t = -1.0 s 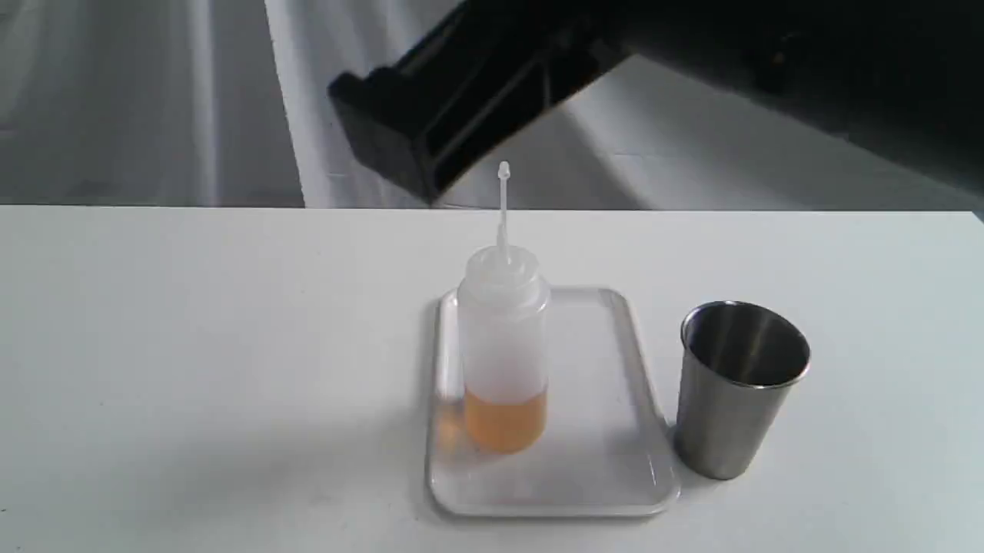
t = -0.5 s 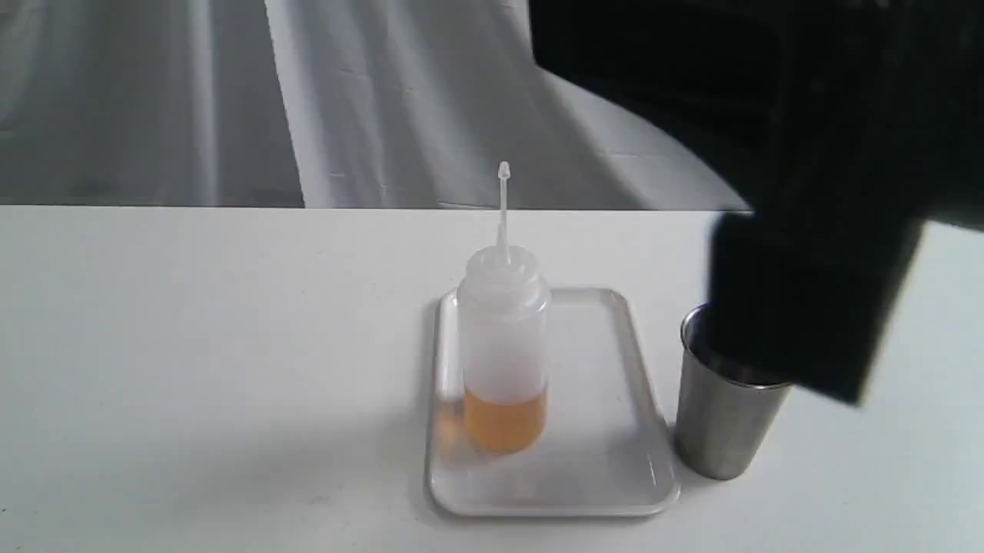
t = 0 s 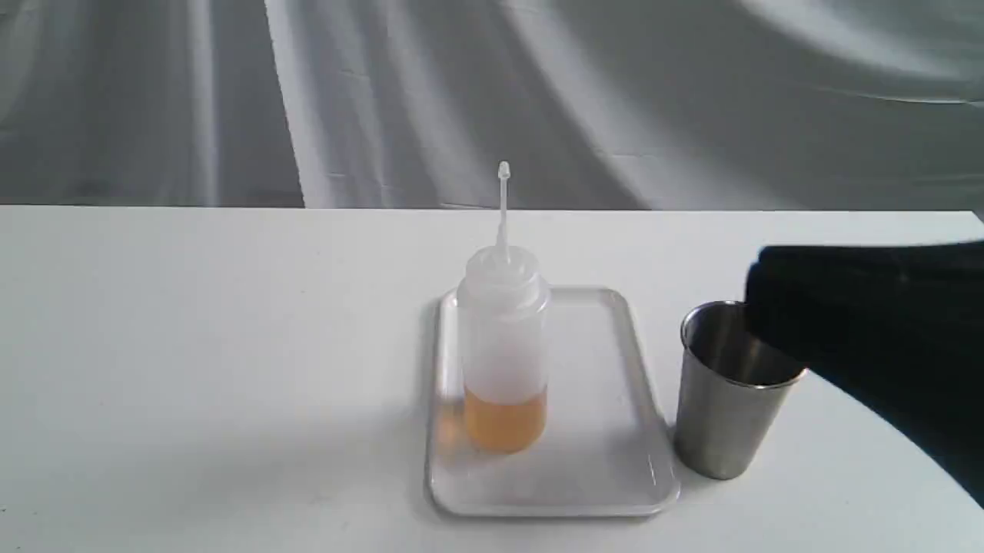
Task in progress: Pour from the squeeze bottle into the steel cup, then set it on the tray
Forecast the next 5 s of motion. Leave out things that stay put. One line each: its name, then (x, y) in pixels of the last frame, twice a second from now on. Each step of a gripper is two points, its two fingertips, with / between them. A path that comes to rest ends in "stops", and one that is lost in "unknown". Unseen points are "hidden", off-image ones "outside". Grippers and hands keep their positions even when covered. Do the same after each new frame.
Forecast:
robot's right gripper: (752, 294)/(752, 294) (762, 323)/(762, 323) (944, 173)/(944, 173) outside outside outside outside outside outside stops

